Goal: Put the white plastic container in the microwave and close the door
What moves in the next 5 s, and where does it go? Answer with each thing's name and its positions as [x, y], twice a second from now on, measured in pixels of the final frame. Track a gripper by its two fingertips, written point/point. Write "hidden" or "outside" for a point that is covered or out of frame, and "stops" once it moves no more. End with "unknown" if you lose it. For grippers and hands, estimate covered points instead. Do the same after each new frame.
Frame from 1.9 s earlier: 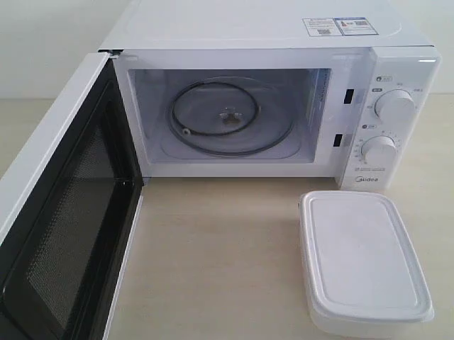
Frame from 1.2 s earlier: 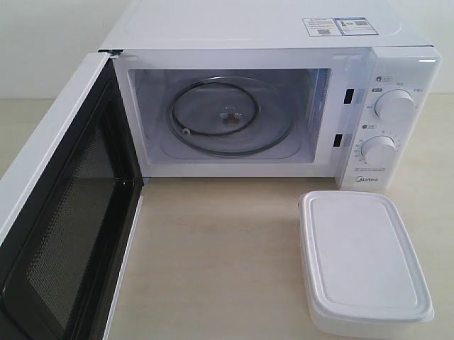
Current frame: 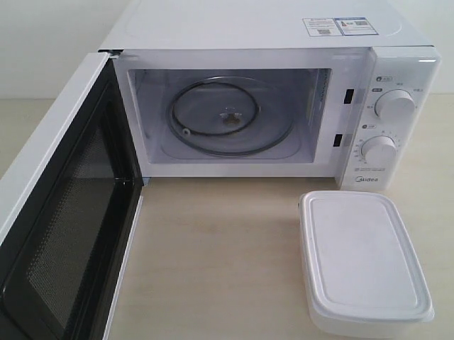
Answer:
white plastic container: [365, 263] [365, 263] [365, 263] [365, 263] [365, 263] [358, 262] [350, 261] [331, 264] [301, 270] [283, 273] [283, 273]
robot's right gripper: outside outside outside [433, 192]/[433, 192] [437, 218]/[437, 218] [423, 241]/[423, 241] [400, 242]/[400, 242] [372, 234]/[372, 234] [331, 238]/[331, 238] [353, 222]/[353, 222] [373, 181]/[373, 181]

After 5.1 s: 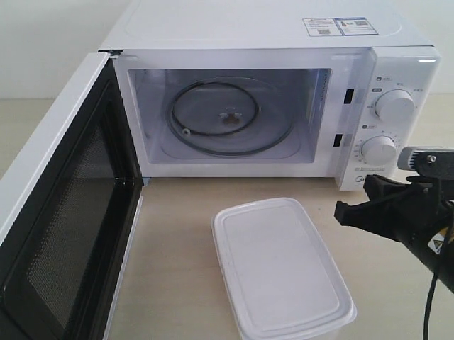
white plastic container: [283, 273] [283, 273] [283, 273] [273, 276] [257, 280] stops
robot's right gripper: [369, 181]/[369, 181] [331, 201]/[331, 201] [352, 239]/[352, 239] [312, 235]/[312, 235] [327, 239]/[327, 239] [325, 262]/[325, 262] [304, 276]/[304, 276] [303, 261]/[303, 261] [324, 271]/[324, 271] [314, 280]/[326, 294] [312, 272]/[327, 293]

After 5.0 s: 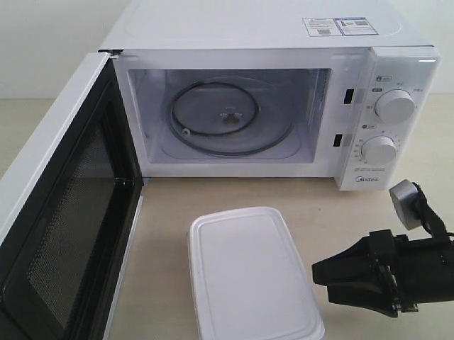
white plastic container: [255, 280] [255, 280] [243, 281] [243, 279] [237, 248] [211, 215] [196, 183] [198, 169] [219, 152] [231, 139] [242, 126]
robot's right gripper: [312, 272]/[327, 293] [282, 273]/[301, 291] [281, 281]/[294, 292] [287, 286]/[292, 290] [280, 258]/[284, 262] [249, 232]/[253, 236] [238, 204]/[241, 209] [232, 193]/[237, 198] [247, 177]/[251, 183] [256, 164]/[259, 170] [259, 156]/[262, 164]

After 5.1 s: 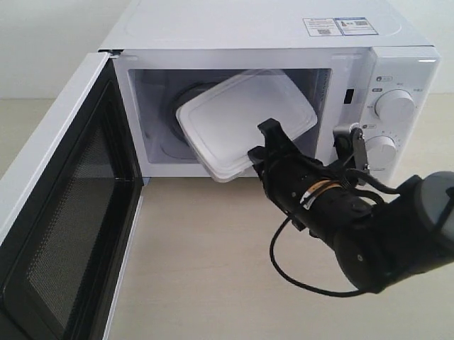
white plastic container: [245, 123] [227, 106] [224, 103] [228, 106] [237, 108] [245, 110] [247, 112] stops
robot's right gripper: [253, 151]/[256, 159] [234, 119]/[237, 127] [230, 117]/[233, 125] [233, 122]/[236, 129] [234, 122]/[237, 129] [231, 110]/[239, 134] [215, 112]/[226, 134] [202, 147]/[202, 147] [225, 138]/[225, 138] [230, 134]/[230, 134] [231, 132]/[231, 132]

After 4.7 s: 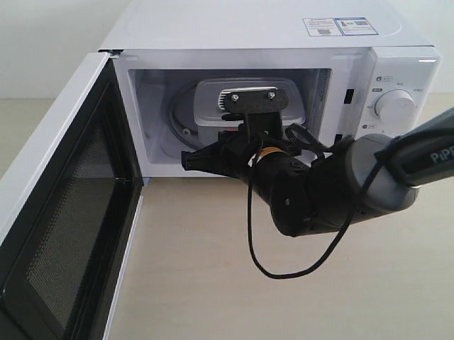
robot's right gripper: [223, 136]/[223, 136] [245, 129]/[245, 129] [241, 142]/[241, 142] [229, 138]/[229, 138] [226, 165]/[226, 165] [300, 189]/[300, 189] [397, 190]/[397, 190] [406, 184]/[406, 184] [407, 185]/[407, 185] [407, 185]/[408, 185] [436, 189]/[436, 189]

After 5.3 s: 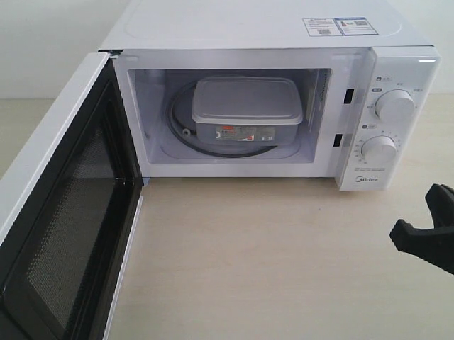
microwave door: [67, 212] [67, 212] [74, 215] [118, 210] [184, 200] [217, 170] [241, 134] [240, 129] [240, 134] [240, 134] [239, 127]
robot's left gripper: outside outside [15, 174]/[17, 175] [58, 166]/[60, 167] [143, 162]/[145, 163] [169, 117]/[171, 118] [168, 92]/[170, 92] [82, 70]/[85, 71] outside outside outside
robot's right gripper: [436, 189]/[436, 189] [436, 189]/[436, 189] [436, 189]/[436, 189] [444, 190]/[444, 190] [446, 191]/[446, 191] [438, 189]/[438, 189] [426, 183]/[426, 183] [327, 110]/[327, 109] [318, 102]/[318, 102] [313, 112]/[313, 112] [314, 93]/[314, 93]

